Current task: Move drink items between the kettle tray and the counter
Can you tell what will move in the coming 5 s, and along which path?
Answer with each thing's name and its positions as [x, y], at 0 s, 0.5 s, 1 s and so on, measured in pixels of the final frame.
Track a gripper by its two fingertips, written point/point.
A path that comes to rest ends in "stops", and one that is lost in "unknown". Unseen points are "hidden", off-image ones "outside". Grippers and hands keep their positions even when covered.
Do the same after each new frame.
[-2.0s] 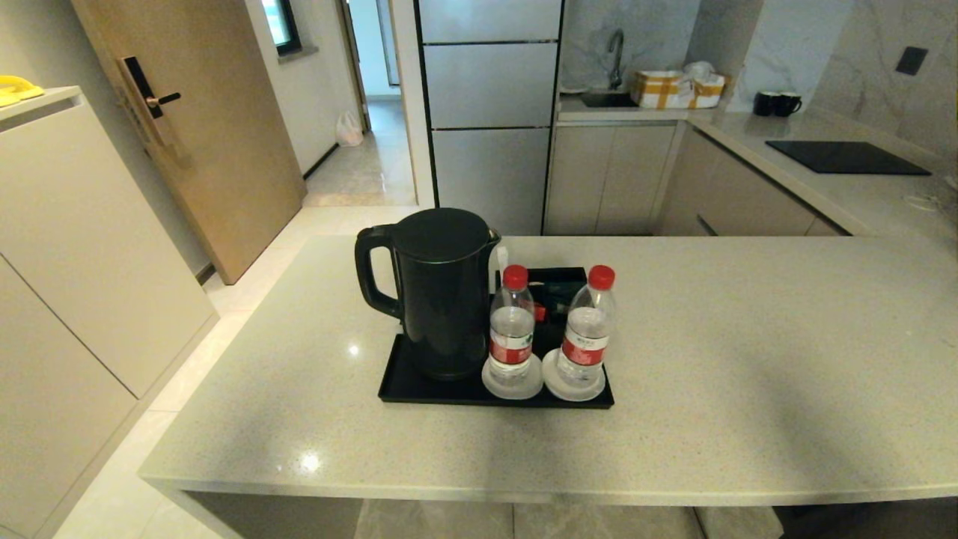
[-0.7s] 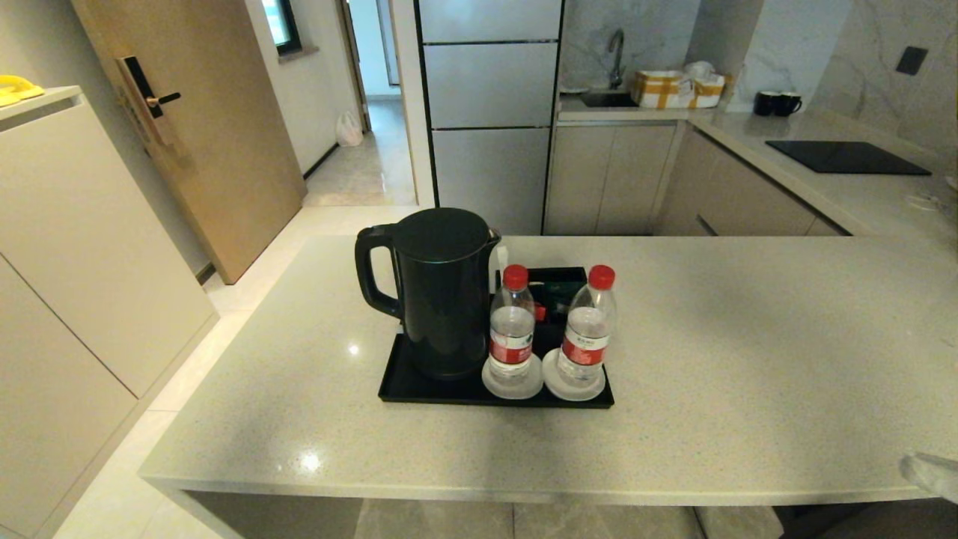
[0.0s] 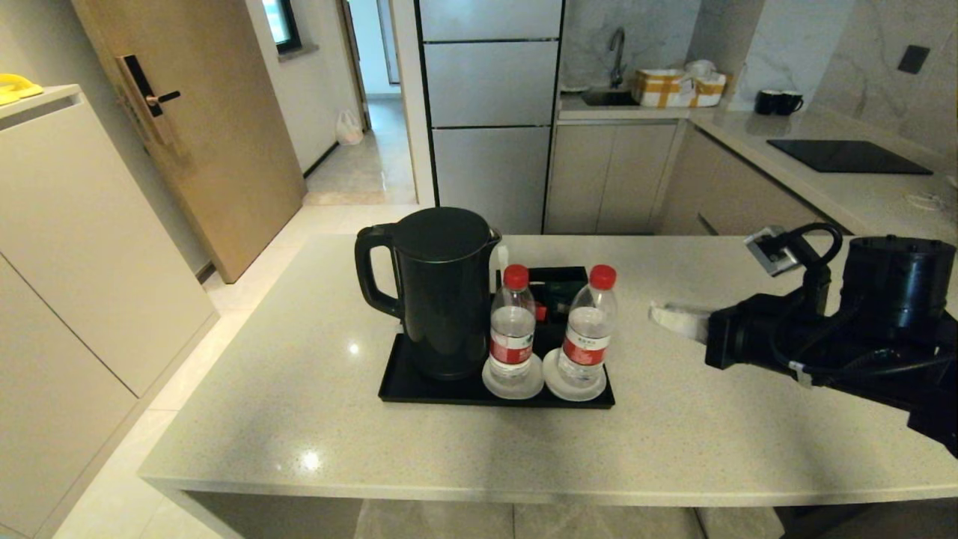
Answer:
clear water bottle with red cap: [585, 329] [585, 329] [585, 329] [585, 329] [585, 329] [589, 327] [601, 316] [629, 282] [669, 249] [701, 222] [705, 218]
robot's right gripper: [647, 310]/[663, 305] [615, 304]/[648, 293] [583, 318]/[627, 304] [556, 326]/[604, 311] [549, 329]/[597, 315] [559, 329]/[587, 320] [567, 323]/[590, 316] [597, 283]/[622, 278] [635, 249]/[662, 248] [665, 221]/[695, 223] [666, 217]/[695, 221]

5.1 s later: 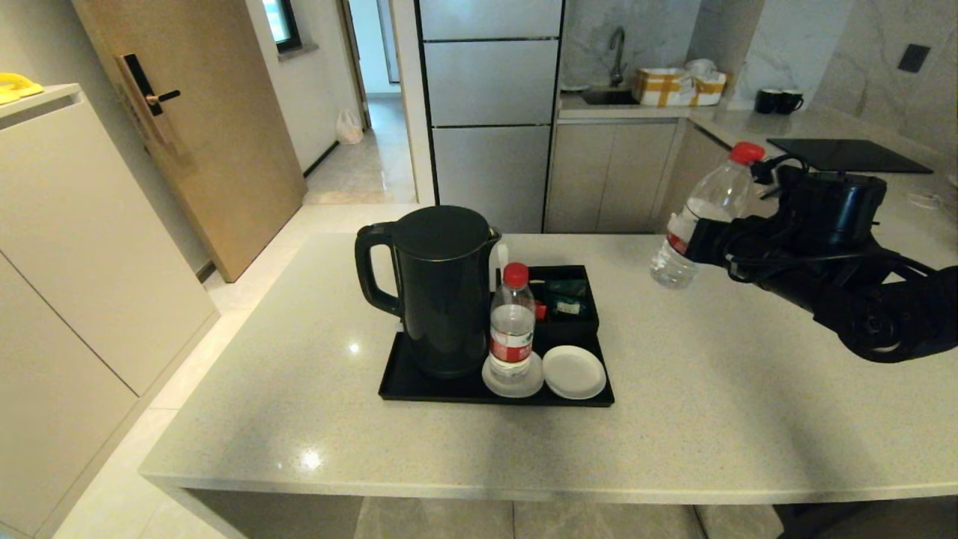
clear water bottle with red cap: [705, 217] [722, 211] [722, 212] [722, 213] [720, 216] [722, 217] [718, 221] [717, 227] [717, 246] [707, 268] [701, 275]
clear water bottle with red cap: [512, 328] [512, 328] [512, 328] [508, 328] [491, 328] [451, 328] [386, 330] [322, 332] [258, 333] [223, 335] [222, 335]
robot's right gripper: [667, 217]/[696, 220] [683, 212]/[712, 216] [688, 209]/[717, 213] [685, 213]/[715, 217] [684, 215]/[713, 219] [683, 217]/[712, 221] [681, 220]/[710, 224] [683, 224]/[712, 228] [690, 241]/[719, 245] [684, 257]/[711, 260] [679, 268]/[706, 271]

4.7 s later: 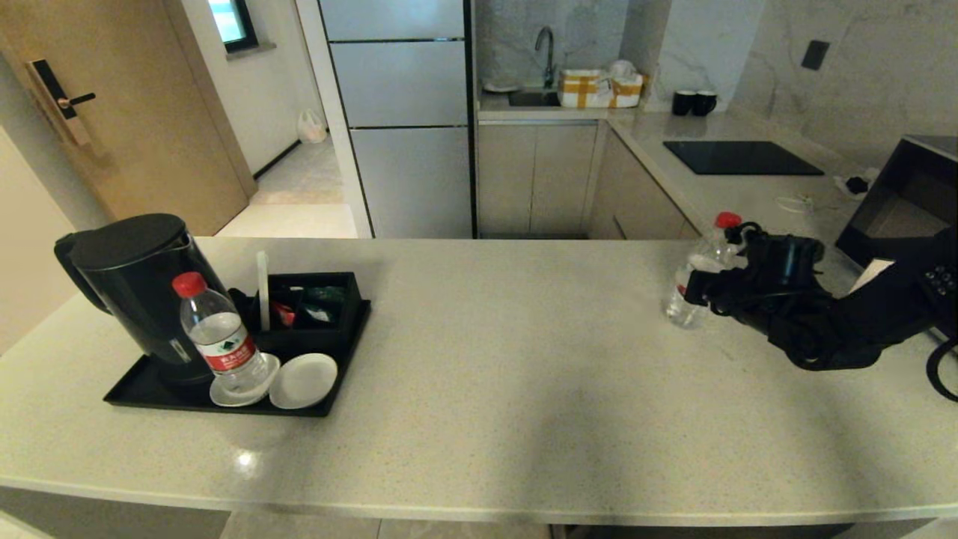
robot's right gripper: [682, 263]/[709, 266] [679, 269]/[705, 272] [677, 276]/[703, 279] [673, 277]/[713, 280] [670, 275]/[720, 279] [678, 268]/[733, 271] [697, 247]/[757, 249] [740, 197]/[795, 198] [765, 180]/[768, 180] [754, 186]/[756, 185] [749, 190]/[751, 190]

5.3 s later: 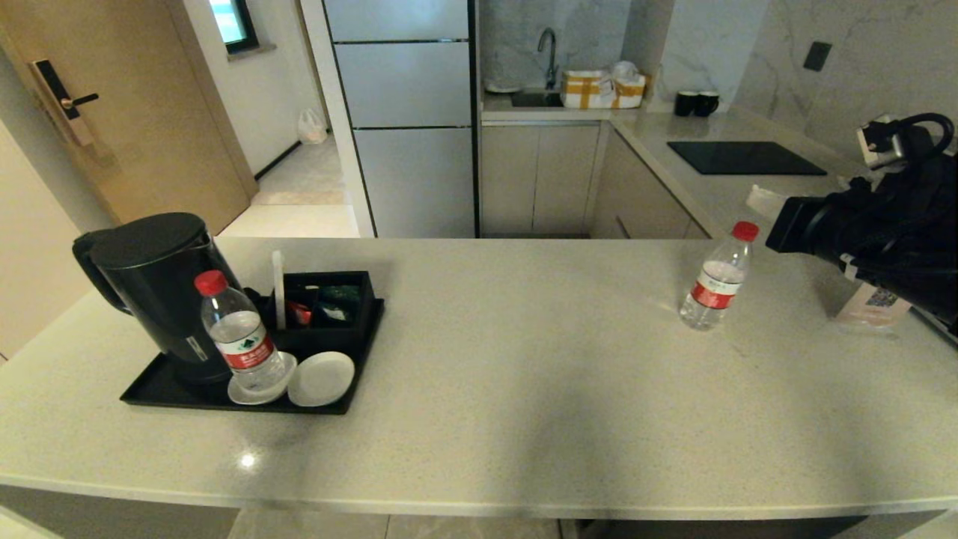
clear water bottle with red cap: [717, 279] [773, 277] [826, 275] [859, 277] hidden [949, 287] [949, 295] [949, 296] [949, 296] hidden hidden
clear water bottle with red cap: [241, 334] [308, 332] [376, 331] [442, 329] [507, 328] [572, 325] [599, 325] stops
robot's right gripper: [747, 191]/[749, 191] [744, 192]/[746, 192] [743, 194]/[744, 194] [739, 197]/[740, 197] [717, 207]/[719, 207] [655, 277]/[657, 276] [632, 306]/[634, 306] [613, 318]/[637, 309] [603, 324]/[647, 308] [586, 307]/[640, 292] [575, 322]/[630, 306]

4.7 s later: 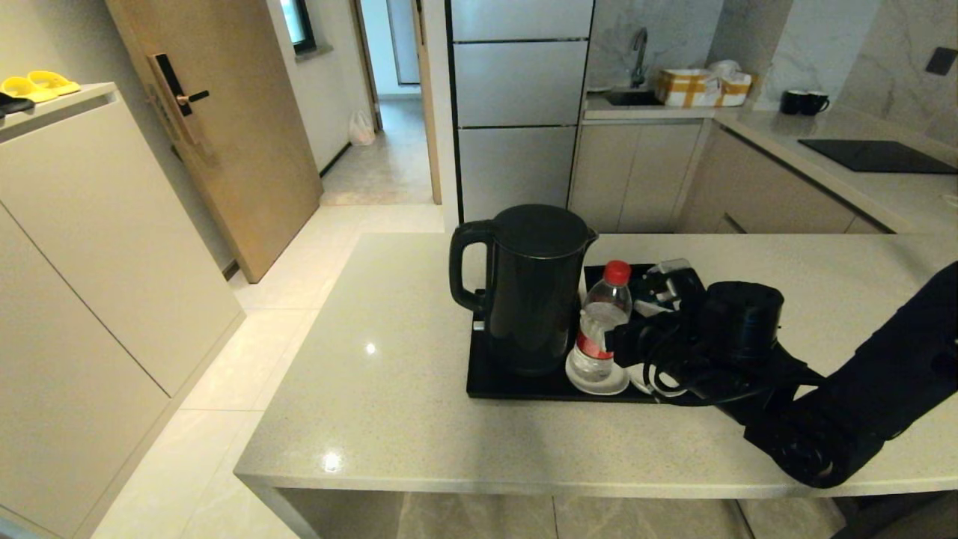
clear water bottle with red cap: [602, 325] [602, 325] [605, 321] [624, 321] [653, 324] [685, 329] [723, 373] [736, 415] [710, 398] [711, 390] [747, 370]
robot's right gripper: [579, 313]/[634, 298] [578, 324]/[627, 309] [589, 321]/[616, 313] [603, 297]/[631, 290] [624, 274]/[654, 267] [665, 330]/[697, 322] [727, 383]/[764, 374] [717, 414]/[753, 408] [685, 415]/[719, 413] [686, 412]/[720, 410] [709, 369]/[745, 370]

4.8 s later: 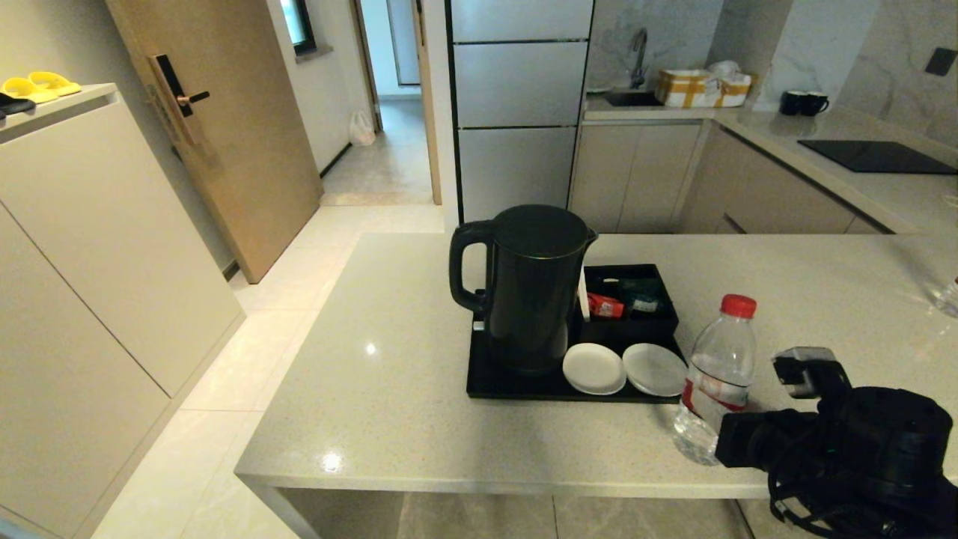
clear water bottle with red cap: [717, 382] [791, 352] [865, 322] [915, 327] [910, 332] [908, 342] stops
robot's right gripper: [692, 391]/[727, 390] [746, 349]/[784, 353] [830, 324]/[872, 337] [905, 317]/[950, 332] [894, 344]/[936, 359] [867, 382]/[899, 393] [871, 394]/[873, 395] [846, 397]/[849, 398] [811, 391]/[813, 391] [862, 332]/[865, 332] outside

